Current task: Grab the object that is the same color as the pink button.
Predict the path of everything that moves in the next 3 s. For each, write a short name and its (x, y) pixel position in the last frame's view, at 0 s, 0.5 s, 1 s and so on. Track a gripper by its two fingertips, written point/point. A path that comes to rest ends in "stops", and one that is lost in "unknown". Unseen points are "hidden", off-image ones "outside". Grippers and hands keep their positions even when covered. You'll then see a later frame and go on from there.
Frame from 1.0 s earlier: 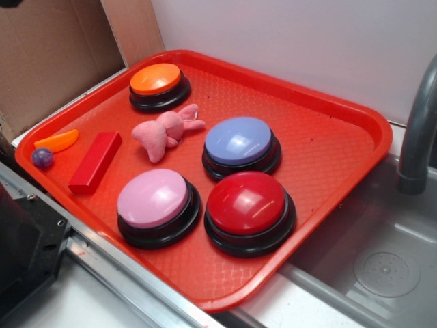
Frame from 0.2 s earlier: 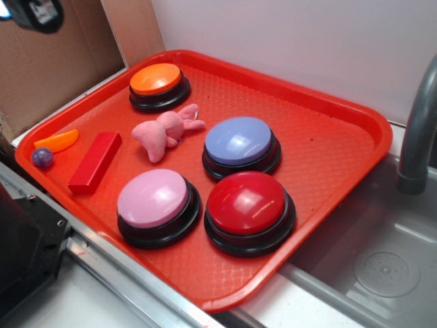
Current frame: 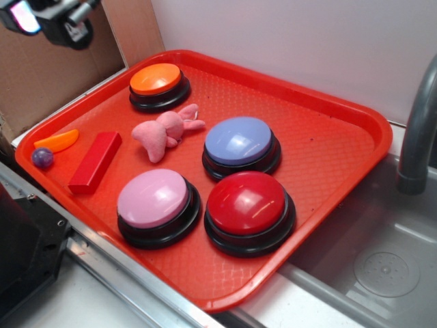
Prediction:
pink plush bunny: (165, 131) (165, 131) (165, 131) (165, 131) (160, 130) (156, 117) (147, 71)
robot's right gripper: (39, 29)/(80, 37) (90, 62)/(130, 70) (127, 96)/(165, 105) (138, 121)/(176, 132) (139, 129)/(176, 139) (143, 132)/(170, 139) (132, 83)/(160, 85)

